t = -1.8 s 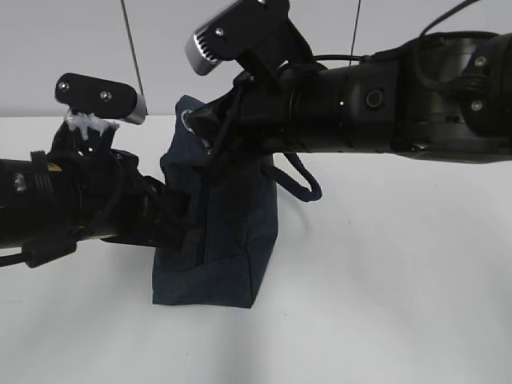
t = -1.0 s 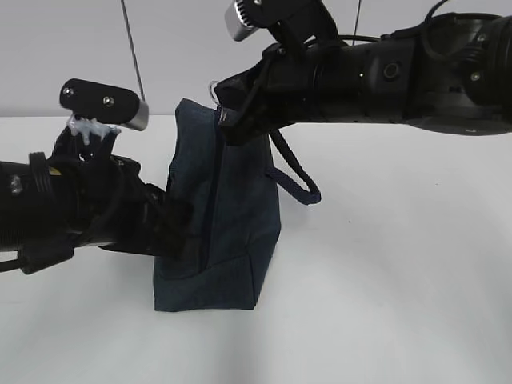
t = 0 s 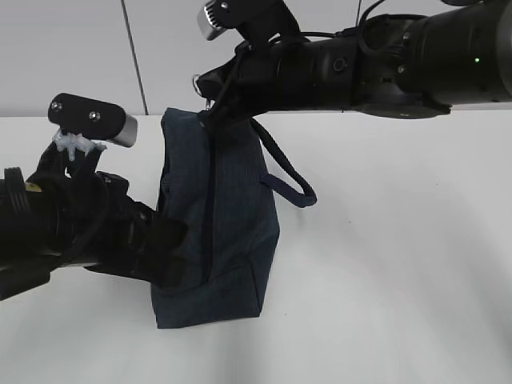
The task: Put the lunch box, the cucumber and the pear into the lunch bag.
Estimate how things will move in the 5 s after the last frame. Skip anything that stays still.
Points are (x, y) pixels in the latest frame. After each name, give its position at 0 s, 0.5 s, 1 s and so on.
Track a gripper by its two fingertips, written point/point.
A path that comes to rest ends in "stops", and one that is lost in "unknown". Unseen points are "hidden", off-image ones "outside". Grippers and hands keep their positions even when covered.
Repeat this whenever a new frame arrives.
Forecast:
robot's left gripper: (186, 237)/(186, 238) (189, 252)/(189, 252) (188, 256)/(189, 256) (140, 237)/(163, 242) (109, 175)/(136, 174) (143, 119)/(170, 116) (183, 124)/(203, 121) (188, 119)/(203, 116) (212, 109)/(226, 106) (224, 112)/(228, 111) (228, 114)/(229, 114)
robot's right gripper: (209, 82)/(209, 82) (206, 86)/(206, 86) (229, 79)/(229, 79) (239, 87)/(239, 87) (232, 99)/(232, 99) (238, 90)/(238, 90) (253, 86)/(253, 86) (258, 85)/(258, 85) (265, 87)/(265, 87) stops

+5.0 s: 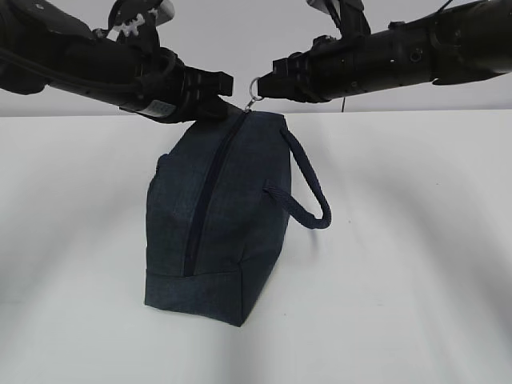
dark blue zippered lunch bag: (221, 214) (223, 220) (223, 228) (226, 229) (233, 225) (233, 225) (233, 221) stops
robot's left gripper: (227, 114)/(229, 114) (235, 119)/(236, 118) (243, 130)/(244, 130) (244, 124)/(245, 124) (258, 113)/(259, 113) (255, 112)/(256, 112) (251, 106)/(253, 106) (220, 86)/(247, 84) (183, 55)/(212, 56) (172, 46)/(201, 50) (164, 47)/(193, 52)
robot's right gripper: (264, 85)/(264, 85) (281, 85)/(281, 85) (286, 106)/(286, 106) (290, 120)/(290, 120) (293, 132)/(293, 132) (293, 137)/(293, 137) (289, 114)/(298, 116) (295, 85)/(314, 84) (305, 38)/(326, 37) (426, 11)/outside (396, 91)/(416, 89)

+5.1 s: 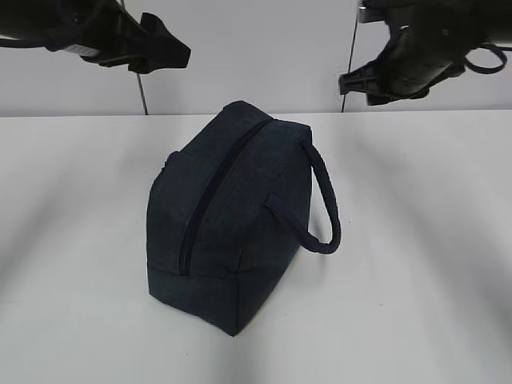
robot's left gripper: (156, 48)/(184, 55) (110, 92)/(137, 91) (43, 106)/(75, 109) outside/(12, 111) outside outside stops
robot's right gripper: (372, 98)/(390, 94) (361, 56)/(381, 50) outside outside outside stops

